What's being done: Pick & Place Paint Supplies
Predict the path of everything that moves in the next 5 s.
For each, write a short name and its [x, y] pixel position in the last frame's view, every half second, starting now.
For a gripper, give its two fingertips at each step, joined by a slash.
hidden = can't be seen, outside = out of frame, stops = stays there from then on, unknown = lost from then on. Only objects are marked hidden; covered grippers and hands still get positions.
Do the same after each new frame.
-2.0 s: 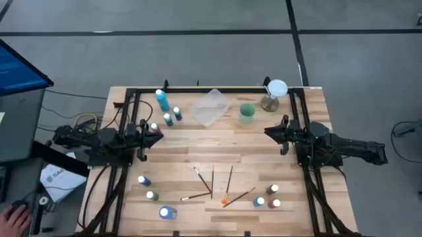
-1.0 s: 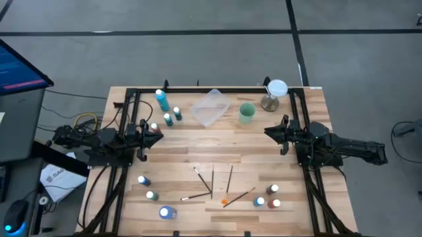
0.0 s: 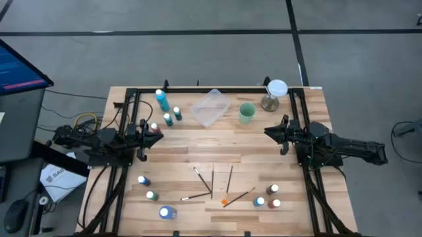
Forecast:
large turquoise paint bottle: [162, 101] [162, 101] [162, 101] [162, 101] [162, 101] [162, 101] [162, 101] [162, 101] [162, 100] [164, 97] [167, 93]
robot's left gripper: [163, 136]/[163, 136] [154, 127]/[154, 127] [148, 113]/[147, 114] [152, 96]/[153, 98] [156, 76]/[165, 84] [153, 85]/[160, 92] [153, 89]/[161, 95] [158, 88]/[165, 93] [160, 91]/[168, 95] [162, 90]/[166, 92] [162, 87]/[166, 89]

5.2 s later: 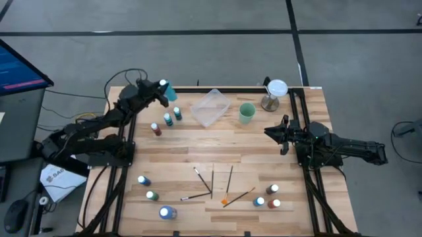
large turquoise paint bottle: [168, 91] [197, 84] [213, 89] [216, 93] [215, 94] stops
robot's left gripper: [165, 80]/[169, 83] [194, 71]/[197, 75] [216, 77]/[218, 81] [218, 85]/[221, 89] [216, 85]/[219, 88] [216, 85]/[218, 88] [215, 84]/[219, 89] [204, 81]/[211, 91] [175, 124]/[172, 138] [172, 180]/[162, 196] [171, 199]/[161, 216]

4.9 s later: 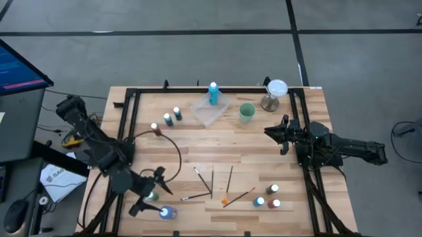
large blue paint bottle: [168, 213] [168, 213] [168, 213] [170, 210] [184, 168] [201, 121] [218, 102] stops
robot's left gripper: [172, 194]/[162, 210] [171, 210]/[162, 226] [170, 207]/[164, 220] [169, 209]/[166, 215] [180, 164]/[180, 171] [198, 95]/[200, 100] [218, 94]/[221, 98] [221, 92]/[224, 96] [223, 93]/[226, 98] [220, 94]/[223, 98] [219, 95]/[223, 99]

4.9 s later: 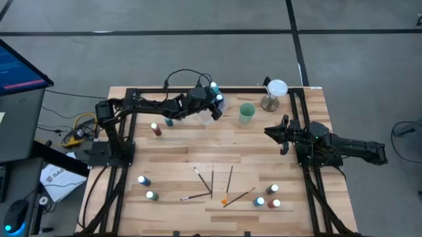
robot's left gripper: [220, 95]/[223, 99] [220, 94]/[223, 98] [220, 94]/[223, 97] [220, 92]/[224, 96] [211, 89]/[216, 98] [178, 92]/[184, 101] [173, 100]/[181, 108] [173, 104]/[179, 111] [176, 105]/[182, 112] stops

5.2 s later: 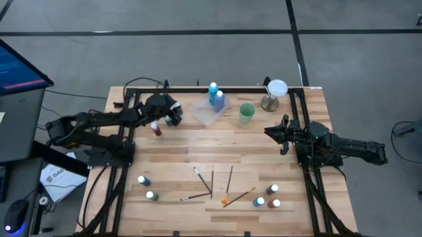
small dark green paint bottle: [177, 109] [191, 91] [206, 99] [208, 101] stops
robot's left gripper: [177, 102]/[181, 105] [188, 84]/[191, 87] [207, 93]/[210, 97] [207, 96]/[210, 100] [206, 96]/[209, 99] [206, 95]/[209, 99] [205, 94]/[209, 99] [198, 86]/[204, 94] [162, 100]/[169, 108] [165, 110]/[171, 118] [164, 111]/[170, 119]

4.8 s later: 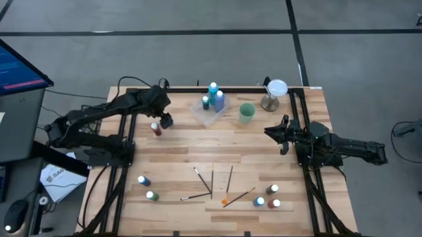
small teal paint bottle: [168, 120] [168, 120] [168, 118] [169, 117] [172, 115] [185, 110] [201, 105] [206, 106] stops
robot's left gripper: [164, 109]/[171, 116] [164, 113]/[170, 120] [166, 114]/[168, 118] [167, 114]/[169, 117] [168, 111]/[171, 114] [177, 102]/[180, 104] [197, 99]/[200, 102] [204, 102]/[207, 104] stops

